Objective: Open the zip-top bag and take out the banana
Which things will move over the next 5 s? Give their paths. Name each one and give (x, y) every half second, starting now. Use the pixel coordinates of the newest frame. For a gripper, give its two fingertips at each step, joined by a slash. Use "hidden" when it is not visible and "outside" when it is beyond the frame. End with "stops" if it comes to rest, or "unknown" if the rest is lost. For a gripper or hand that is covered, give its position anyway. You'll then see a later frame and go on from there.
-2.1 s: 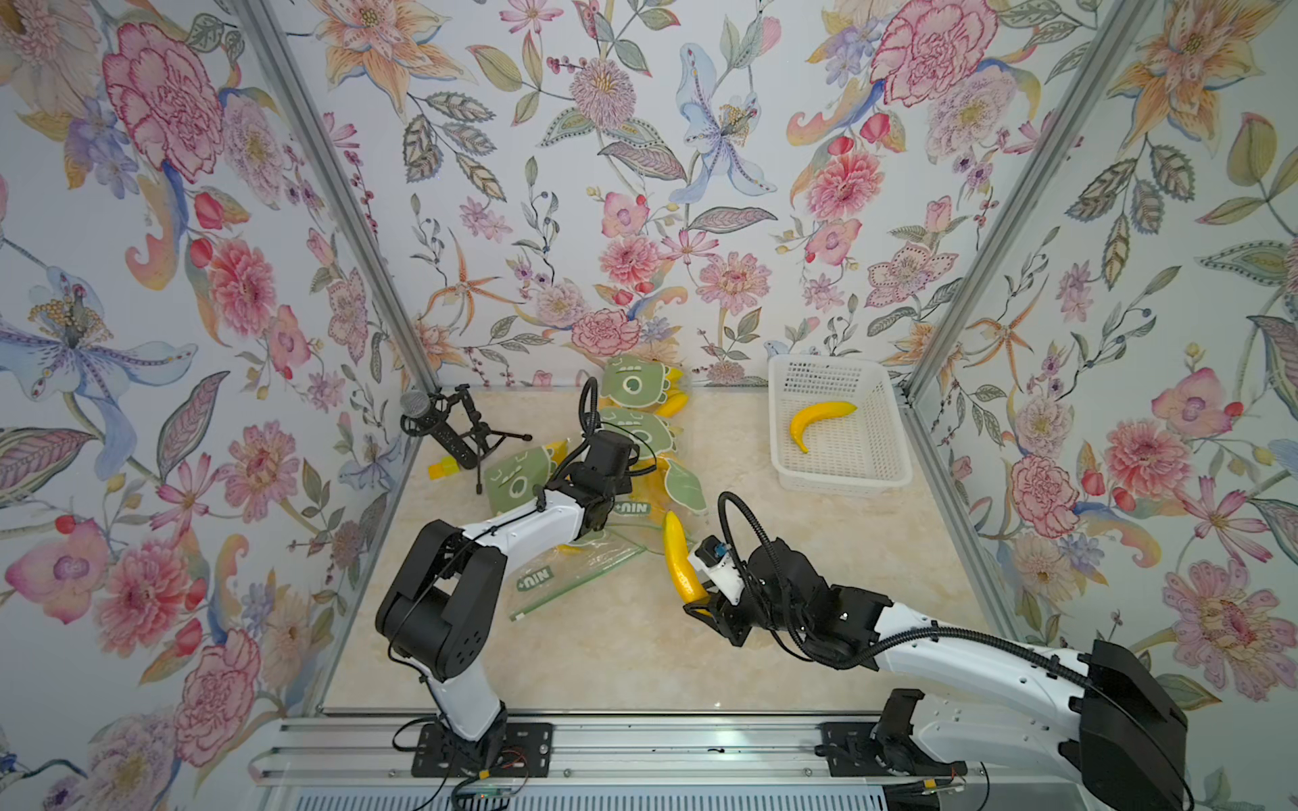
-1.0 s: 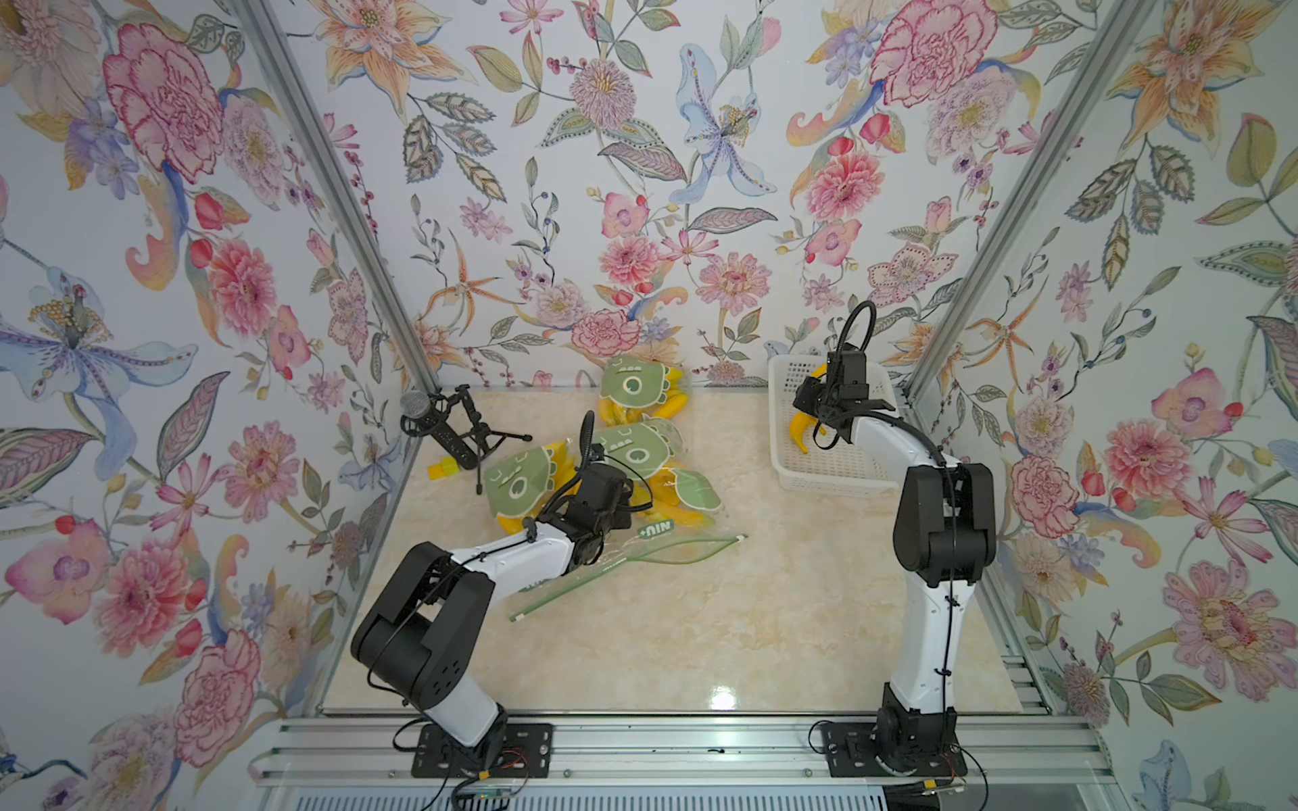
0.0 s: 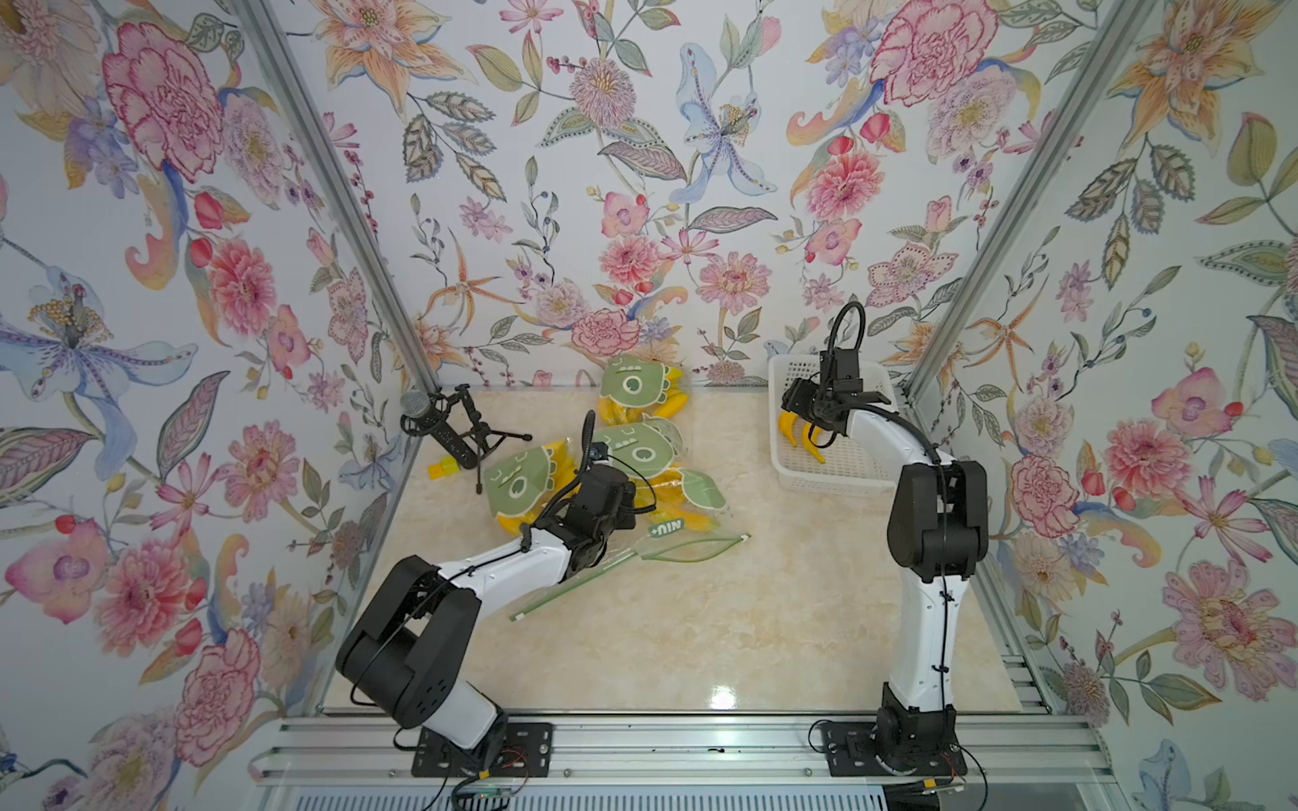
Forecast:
robot's right gripper: (785, 396)/(810, 409) (726, 482)/(749, 478) (683, 554)/(696, 544) (677, 548)/(690, 540) (694, 564)/(705, 559) (681, 529)/(698, 522) (676, 516)/(706, 499) (682, 525)/(705, 511) (679, 529)/(700, 516) (677, 521)/(685, 516) (689, 542)/(697, 538)

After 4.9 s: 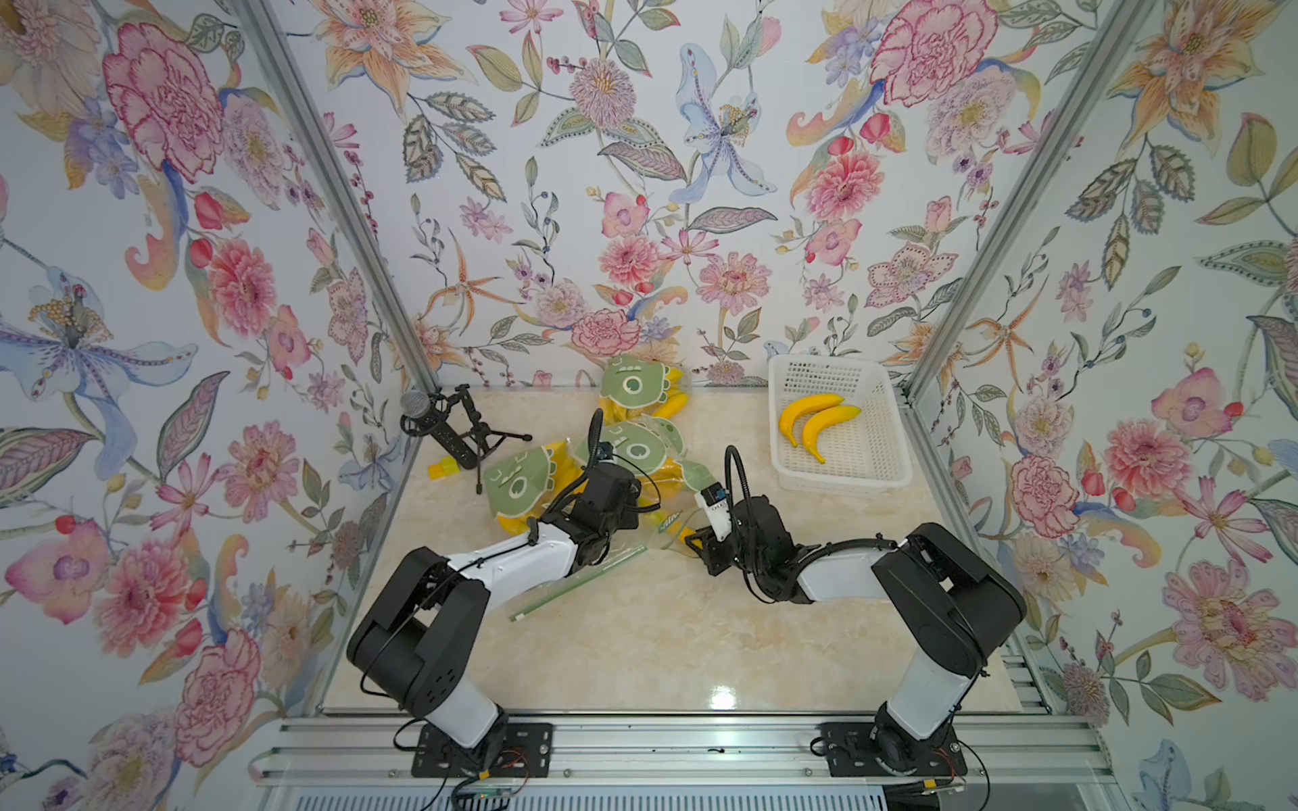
yellow banana: (677, 521) (700, 541) (710, 560) (756, 489) (802, 418) (805, 408) (797, 432) (805, 438) stops
robot's left gripper: (619, 495)/(620, 495) (613, 493)/(613, 493) (598, 481)/(599, 481) (593, 479)/(594, 479) (595, 492)/(595, 492) (600, 492)/(600, 492) (600, 492)/(600, 492) (603, 493)/(603, 493) (608, 493)/(609, 493) stops
robot's right gripper: (688, 539)/(696, 534) (713, 555)/(722, 551) (734, 581)/(743, 576) (745, 575)/(754, 571) (811, 443)/(820, 446) (813, 426)/(818, 433) (805, 415)/(817, 431) (795, 412)/(814, 423) (717, 534)/(734, 528) (688, 554)/(703, 548) (676, 527)/(694, 522)

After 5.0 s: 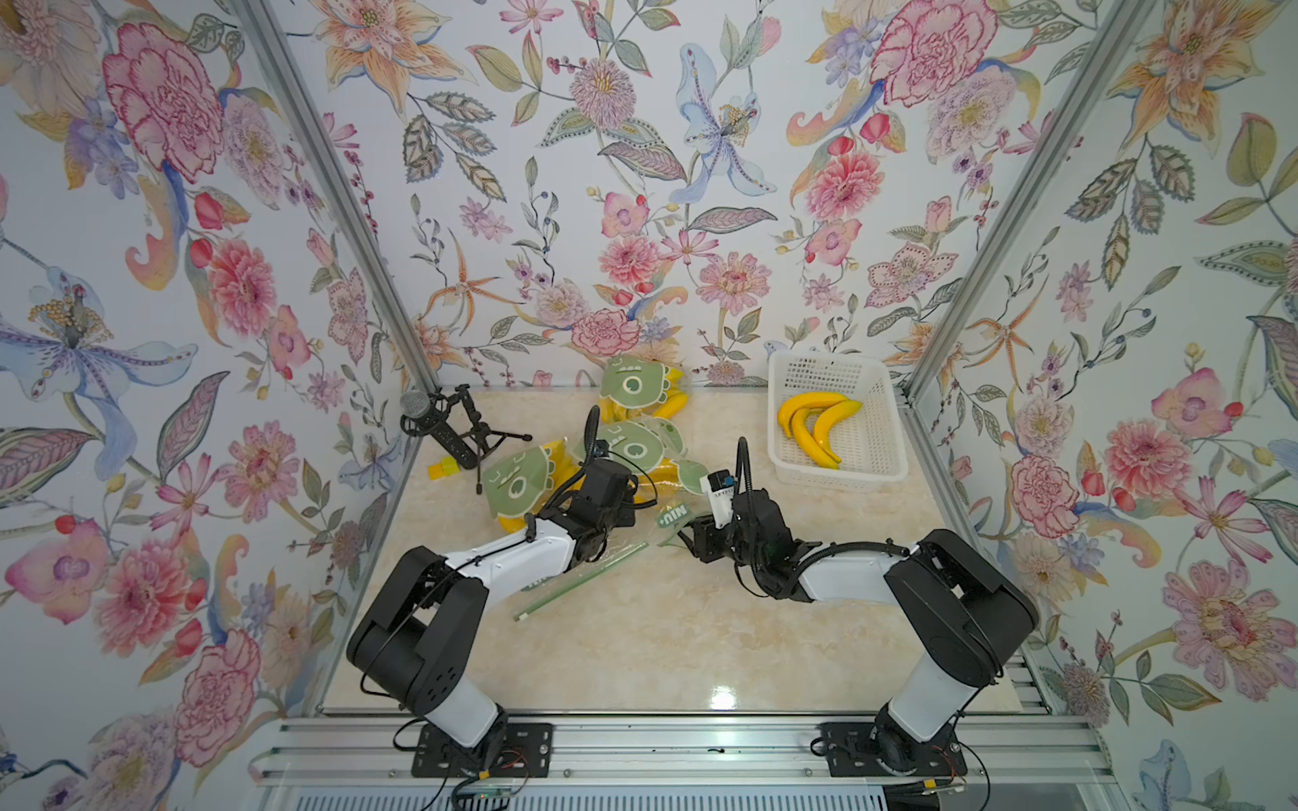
yellow banana: (663, 483) (669, 488) (671, 492) (669, 493) (666, 493) (667, 499) (673, 517) (665, 547) (659, 542) (653, 537) (653, 531)
robot's left gripper: (615, 494)/(616, 494) (635, 496)/(635, 496) (659, 492)/(659, 492) (660, 499)/(660, 499) (666, 501)/(667, 501) (644, 493)/(644, 493) (630, 479)/(631, 479) (619, 465)/(620, 465) (606, 474)/(606, 474) stops
robot's right gripper: (676, 527)/(694, 522) (663, 514)/(684, 502) (663, 529)/(683, 511) (656, 519)/(679, 501) (654, 509)/(670, 498) (670, 522)/(678, 516) (672, 540)/(680, 534) (676, 572)/(683, 564) stops

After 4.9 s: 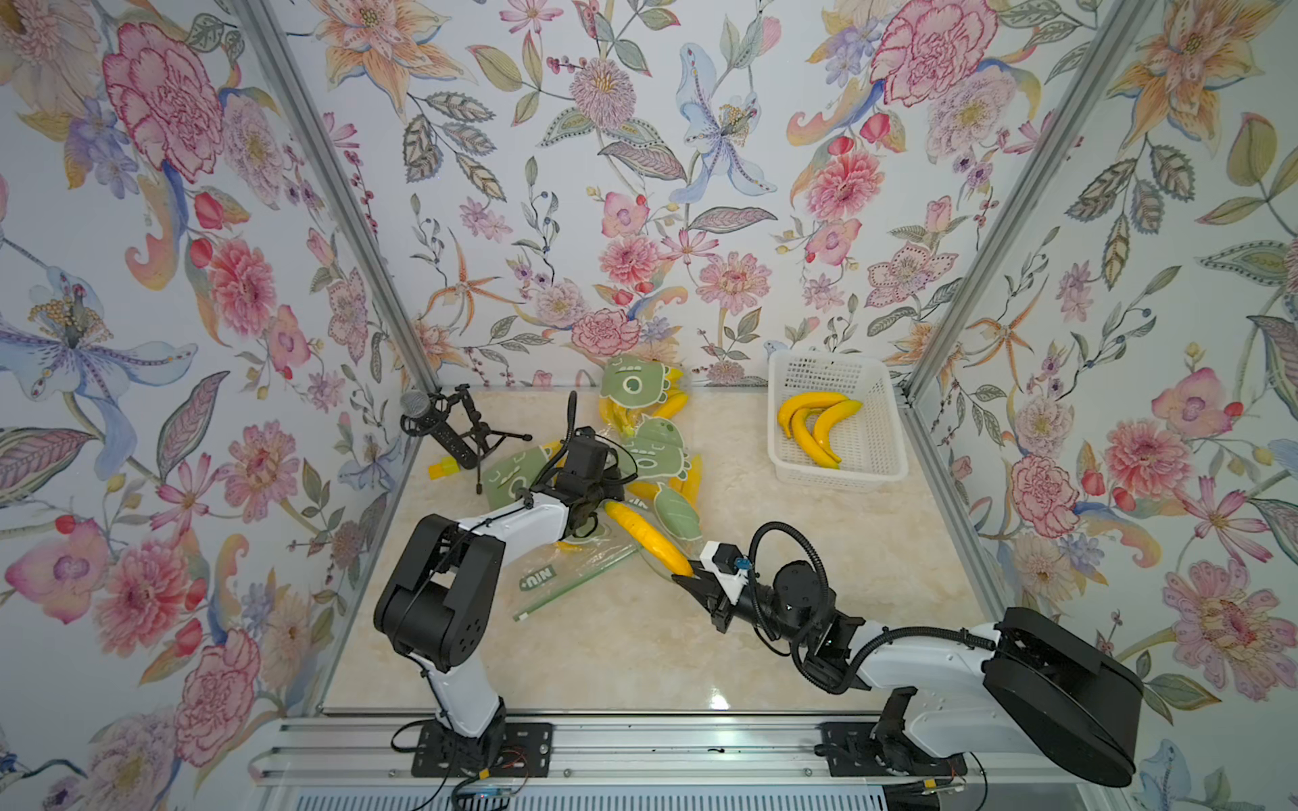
yellow banana: (649, 537) (671, 504) (694, 470) (727, 451) (760, 433) (793, 414) stops
bunch of yellow bananas: (663, 487) (661, 486) (659, 485) (661, 487) (663, 489) (665, 491) (673, 496) (679, 499) (689, 499) (702, 501) (708, 506)
clear zip-top bag with green print: (651, 499) (652, 500) (653, 501) (655, 501) (657, 501) (659, 501) (668, 500) (675, 498) (682, 494) (693, 498) (696, 504)
robot's left gripper: (609, 483)/(610, 483) (594, 473)/(595, 472) (602, 490)/(603, 490) (604, 488)/(604, 488) (602, 494)/(602, 494) (602, 494)/(602, 494) (609, 495)/(610, 495) (630, 495)/(630, 495) (638, 495)/(638, 495) (669, 511)/(671, 511) (633, 441)/(669, 448)
robot's right gripper: (674, 575)/(680, 564) (674, 583)/(679, 572) (707, 515)/(715, 508) (780, 419)/(790, 417) (806, 411)/(816, 409) (787, 430)/(811, 426) (785, 434)/(810, 432) (714, 558)/(730, 547) (704, 552)/(718, 545) (714, 531)/(736, 527) (737, 538)/(759, 538)

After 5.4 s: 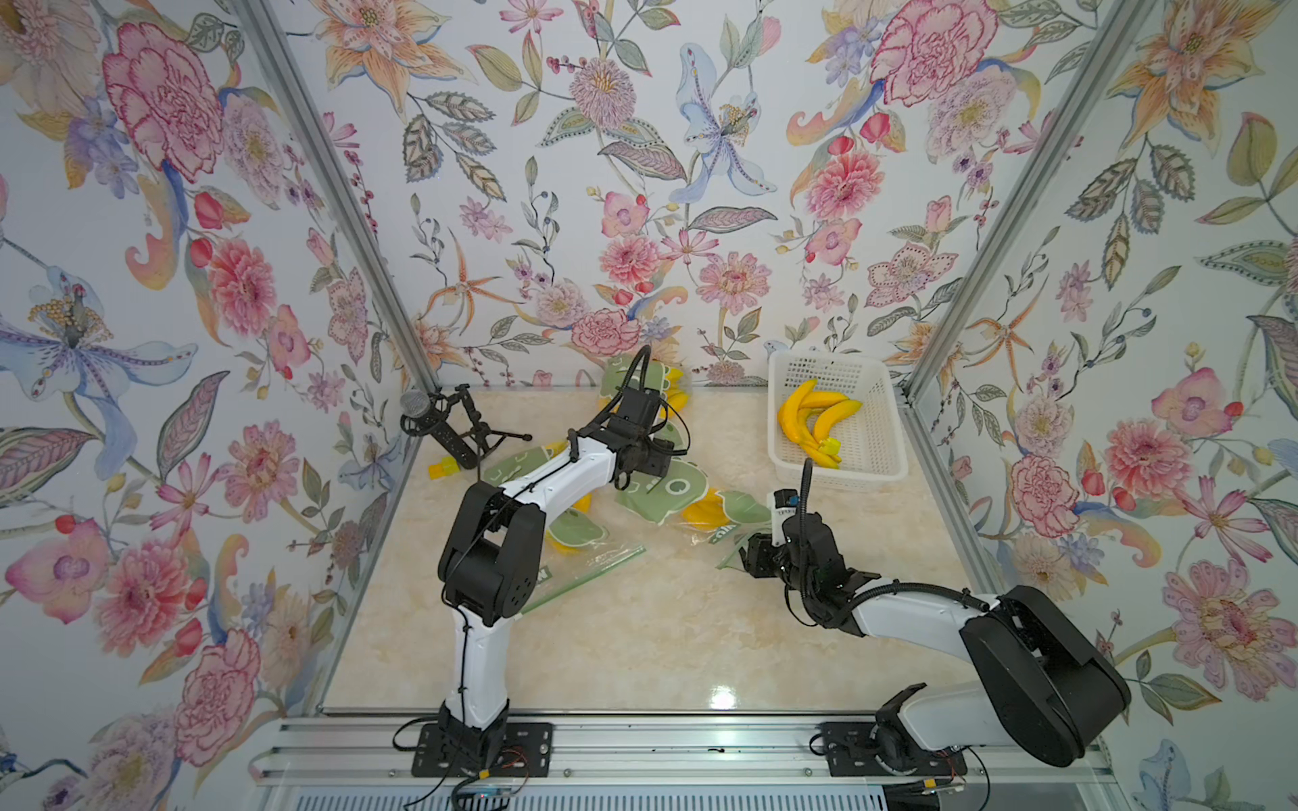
bunch of yellow bananas: (708, 511) (708, 513) (711, 521) (716, 526) (720, 524) (720, 523) (707, 525) (696, 527) (696, 521) (696, 522) (693, 537)
clear zip-top bag with green print: (694, 509) (696, 515) (697, 521) (701, 526) (705, 526) (704, 525) (691, 528) (679, 530) stops
robot's left gripper: (630, 446)/(664, 455) (656, 458)/(679, 465) (671, 472)/(672, 472) (666, 469)/(666, 469) (672, 481)/(672, 481) (665, 495)/(665, 495) (627, 490)/(627, 490) (626, 490)/(626, 490) (634, 493)/(634, 493) (636, 497)/(636, 497) (617, 491)/(617, 491)
robot's right gripper: (737, 539)/(759, 539) (737, 542)/(760, 542) (735, 541)/(758, 540) (735, 528)/(763, 529) (734, 531)/(758, 535) (739, 518)/(748, 520) (734, 541)/(741, 540) (723, 535)/(740, 531) (713, 514)/(729, 514) (715, 502)/(719, 502) (724, 525)/(727, 525)

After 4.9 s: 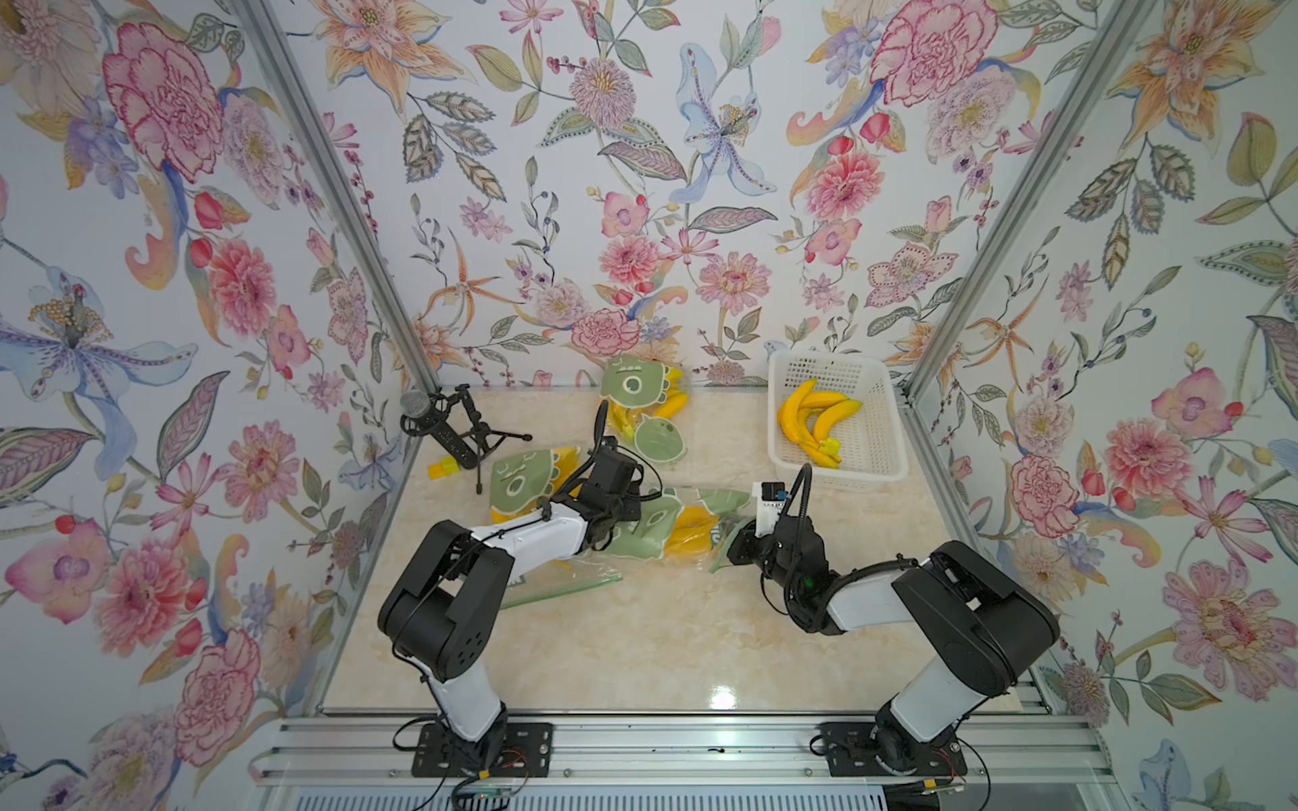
bunch of yellow bananas: (696, 529) (694, 544) (699, 543) (713, 535) (753, 518) (819, 453) (840, 421) (835, 420) (835, 424) stops
robot's left gripper: (621, 493)/(622, 493) (612, 487)/(612, 487) (595, 493)/(596, 492) (582, 491)/(583, 491) (582, 494)/(582, 494) (581, 495)/(582, 495) (586, 497)/(586, 497) (593, 496)/(594, 496) (595, 495)/(596, 495) (600, 482)/(600, 482) (605, 471)/(605, 471)
robot's right gripper: (723, 518)/(726, 517) (730, 533)/(733, 532) (737, 534)/(740, 533) (757, 518)/(760, 517) (788, 499)/(792, 498) (871, 452)/(875, 453) (918, 397)/(922, 400) (886, 411)/(892, 416) (852, 426)/(878, 444) (780, 512)/(799, 517) (739, 543)/(756, 539)

